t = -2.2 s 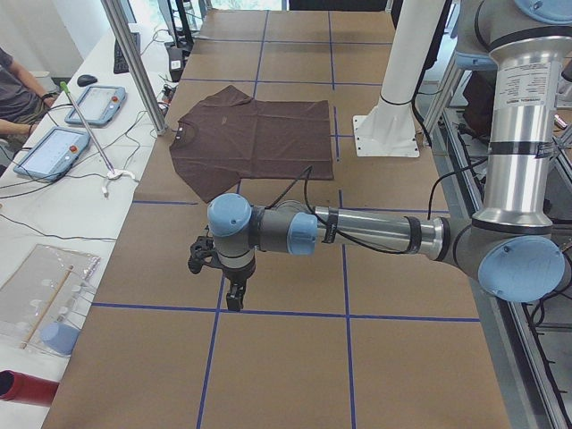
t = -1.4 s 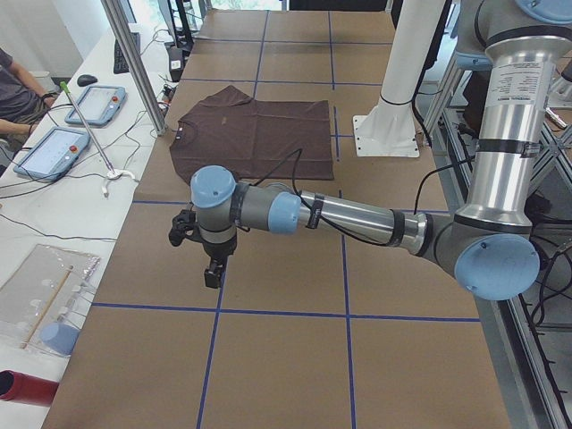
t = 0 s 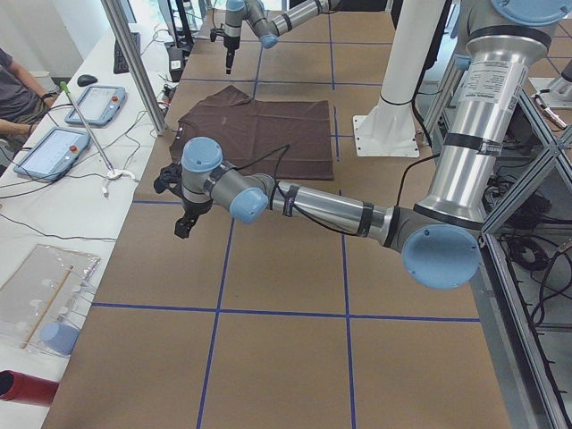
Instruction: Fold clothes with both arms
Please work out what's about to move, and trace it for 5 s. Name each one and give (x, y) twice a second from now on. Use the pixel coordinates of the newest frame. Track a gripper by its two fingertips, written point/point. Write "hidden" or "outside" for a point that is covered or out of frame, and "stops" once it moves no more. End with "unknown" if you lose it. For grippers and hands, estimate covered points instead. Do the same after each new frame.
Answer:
robot's left gripper: (186, 235)/(204, 213) (186, 234)/(203, 211) (186, 234)/(203, 211) (185, 233)/(203, 211) (185, 233)/(202, 210) (184, 231)/(202, 209) (184, 231)/(202, 209) (183, 230)/(201, 208) (181, 222)/(198, 200) (196, 195)/(206, 173) (205, 190)/(209, 171)
robot's right gripper: (230, 74)/(231, 66) (230, 88)/(232, 79) (232, 91)/(234, 82) (233, 92)/(234, 85) (231, 90)/(232, 89) (225, 89)/(225, 89) (220, 98)/(220, 98) (222, 107)/(222, 107) (222, 109)/(222, 107) (236, 105)/(237, 95) (253, 88)/(252, 79)

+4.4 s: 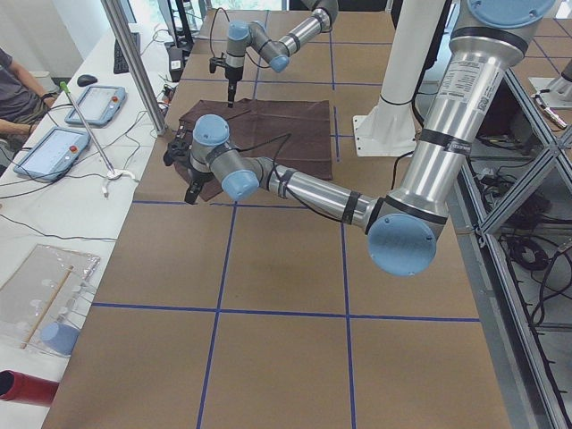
robot's left gripper: (191, 203)/(204, 181) (205, 188)/(211, 168) (203, 198)/(206, 178) (205, 200)/(207, 182) (206, 203)/(207, 185) (205, 204)/(206, 188) (204, 199)/(205, 193) (204, 186)/(204, 186) (205, 148)/(205, 147) (213, 144)/(213, 143) (212, 141)/(212, 141)
robot's right gripper: (231, 108)/(232, 100) (251, 92)/(250, 83) (256, 85)/(253, 76) (256, 85)/(252, 76) (255, 84)/(252, 75) (254, 83)/(251, 74) (253, 82)/(250, 73) stops

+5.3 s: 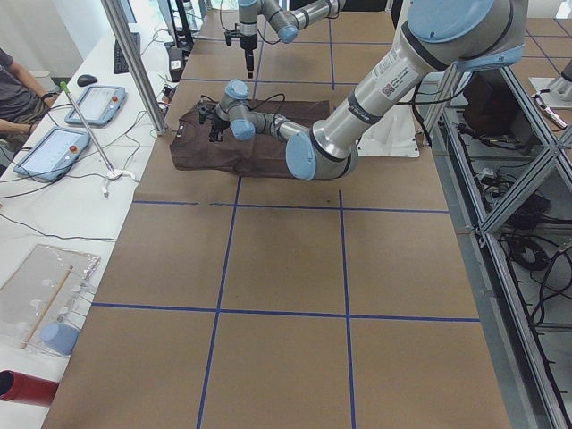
robot's left gripper: (212, 141)/(212, 139) (224, 146)/(224, 130) (242, 145)/(244, 126) (256, 133)/(259, 114) (258, 128)/(261, 108) (257, 128)/(261, 108) (257, 128)/(261, 108) (257, 128)/(261, 108) (257, 128)/(260, 108) (261, 135)/(263, 115) (300, 150)/(293, 131)
robot's right gripper: (251, 79)/(249, 70) (254, 80)/(256, 71) (285, 89)/(287, 81) (317, 102)/(319, 94) (325, 105)/(328, 96) (326, 109)/(328, 100) (326, 109)/(328, 100) (326, 107)/(327, 101) (326, 104)/(326, 104) (326, 102)/(326, 102) (322, 96)/(322, 96)

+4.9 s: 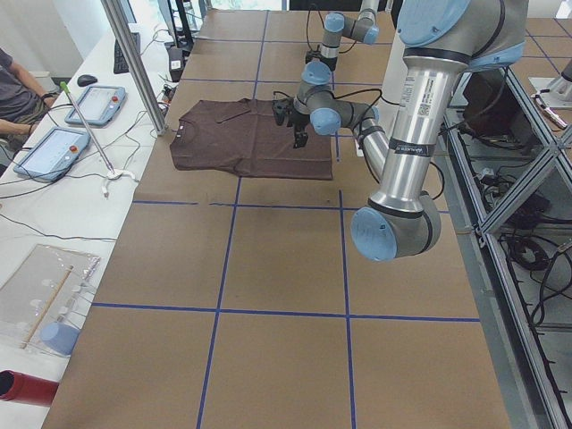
dark brown T-shirt: (253, 139) (253, 138) (254, 138) (254, 138) (254, 138) (254, 138) (254, 138) (254, 138) (255, 136) (262, 134) (270, 133)
robot's left gripper: (295, 148)/(289, 128) (326, 166)/(316, 150) (332, 177)/(322, 163) (332, 181)/(322, 168) (331, 182)/(323, 170) (331, 182)/(323, 171) (329, 180)/(324, 174) (327, 177)/(326, 176) (327, 169)/(327, 169) (340, 155)/(340, 155) (354, 143)/(354, 143)
robot's right gripper: (323, 97)/(323, 97) (320, 93)/(320, 93) (319, 93)/(319, 93) (318, 93)/(318, 93) (318, 93)/(318, 92) (318, 92)/(318, 92) (317, 92)/(317, 92) (316, 91)/(317, 91) (317, 89)/(317, 88) (333, 80)/(333, 80) (345, 75)/(345, 75)

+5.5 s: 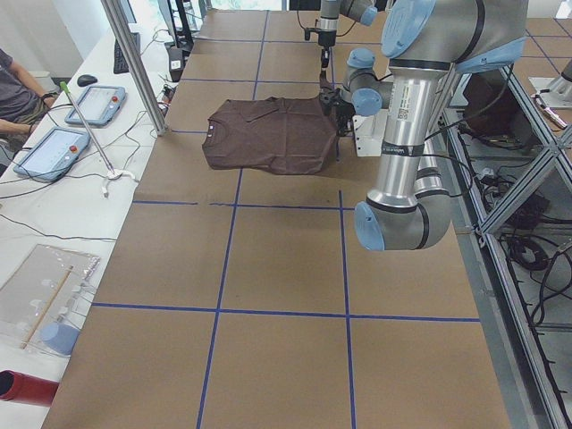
dark brown T-shirt: (274, 134) (265, 134) (256, 133) (249, 133) (246, 133) stops
robot's left gripper: (337, 135)/(337, 135) (293, 141)/(293, 140) (261, 147)/(261, 147) (233, 158)/(233, 157) (221, 159)/(221, 159) (217, 158)/(217, 158) (213, 161)/(213, 161) (212, 158)/(212, 157) (213, 161)/(211, 151) (212, 158)/(210, 141) (215, 148)/(213, 130)
robot's right gripper: (322, 77)/(322, 77) (283, 77)/(283, 76) (254, 76)/(254, 75) (236, 80)/(236, 79) (227, 84)/(227, 83) (223, 86)/(223, 86) (222, 85)/(222, 85) (222, 86)/(222, 85) (225, 90)/(226, 84) (246, 88)/(247, 81) (269, 98)/(269, 89)

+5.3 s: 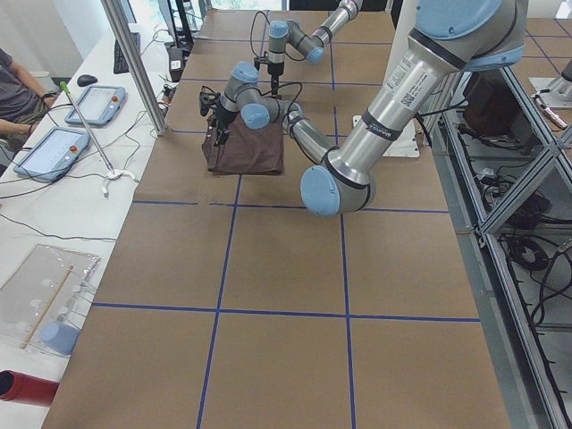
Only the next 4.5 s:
dark brown T-shirt: (245, 136) (245, 136) (247, 135) (271, 123) (301, 115) stops
robot's left gripper: (215, 146)/(213, 128) (216, 146)/(213, 128) (216, 145)/(214, 126) (218, 142)/(215, 124) (228, 142)/(225, 123) (251, 142)/(246, 124) (302, 149)/(294, 135) (308, 155)/(299, 144) (303, 156)/(296, 146) (302, 157)/(295, 148)
robot's right gripper: (274, 101)/(274, 93) (276, 103)/(276, 97) (280, 99)/(280, 99) (315, 90)/(315, 90) (354, 99)/(354, 98) (355, 94)/(353, 90) (329, 80)/(327, 76) (320, 75)/(320, 73) stops

